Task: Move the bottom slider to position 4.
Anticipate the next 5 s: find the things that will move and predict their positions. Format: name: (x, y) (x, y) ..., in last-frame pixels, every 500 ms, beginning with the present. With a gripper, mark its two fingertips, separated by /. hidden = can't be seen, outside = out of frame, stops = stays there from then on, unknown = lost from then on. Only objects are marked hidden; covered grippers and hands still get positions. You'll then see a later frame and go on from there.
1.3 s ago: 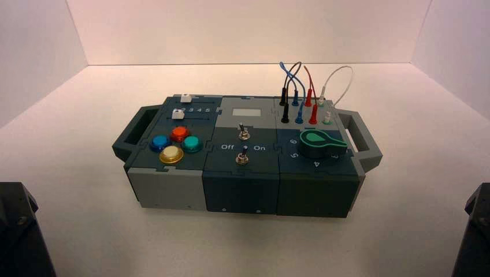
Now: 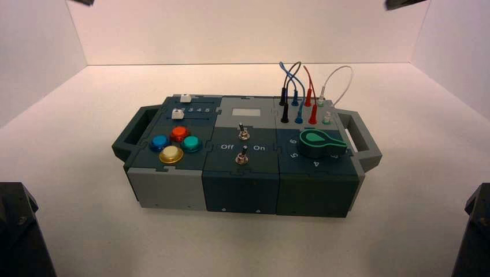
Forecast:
white slider knob: (178, 114) (178, 114) (178, 114) (178, 114) (178, 114) (178, 114) (178, 114) (183, 114) (190, 115) stops
robot's left gripper: outside (87, 42)/(87, 42) (122, 72)/(122, 72) (141, 91)/(141, 91) (159, 103)/(159, 103) (164, 110)/(164, 110) (168, 112)/(168, 112) (178, 115)/(178, 115) (184, 117)/(184, 117) stops
robot's right gripper: outside (353, 22)/(353, 22) (330, 26)/(330, 26) (322, 24)/(322, 24) (319, 32)/(319, 32) (317, 33)/(317, 33) stops

